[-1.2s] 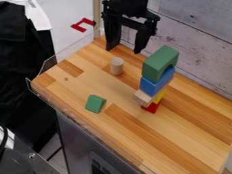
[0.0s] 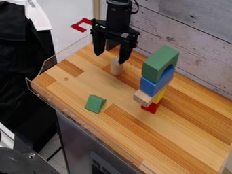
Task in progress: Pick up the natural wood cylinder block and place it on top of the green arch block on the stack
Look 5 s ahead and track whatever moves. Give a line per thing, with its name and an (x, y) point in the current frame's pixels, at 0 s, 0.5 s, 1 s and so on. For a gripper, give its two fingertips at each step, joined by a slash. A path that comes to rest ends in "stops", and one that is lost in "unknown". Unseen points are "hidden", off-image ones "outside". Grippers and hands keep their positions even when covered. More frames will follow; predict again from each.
natural wood cylinder block: (117, 66) (117, 66) (117, 66) (117, 66) (116, 66) (113, 60) (116, 40) (135, 14) (162, 16) (166, 32) (165, 40)
black robot gripper: (98, 55)/(121, 63) (100, 60)/(122, 68) (101, 62)/(123, 69) (100, 65)/(122, 71) (103, 67)/(122, 73) (103, 62)/(119, 67) (106, 44)/(123, 49) (124, 16)/(143, 24) (148, 18)/(169, 28) (151, 35)/(171, 44) (151, 42)/(171, 52)

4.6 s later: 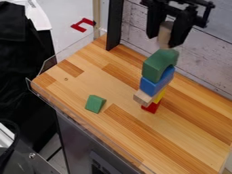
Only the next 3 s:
natural wood cylinder block: (166, 35) (165, 41) (164, 43) (162, 46) (162, 48) stops
black robot gripper: (151, 38)/(171, 47) (150, 42)/(171, 52) (147, 41)/(172, 52) (145, 40)/(173, 52) (135, 28)/(166, 39) (112, 10)/(142, 19) (90, 27)/(120, 33)

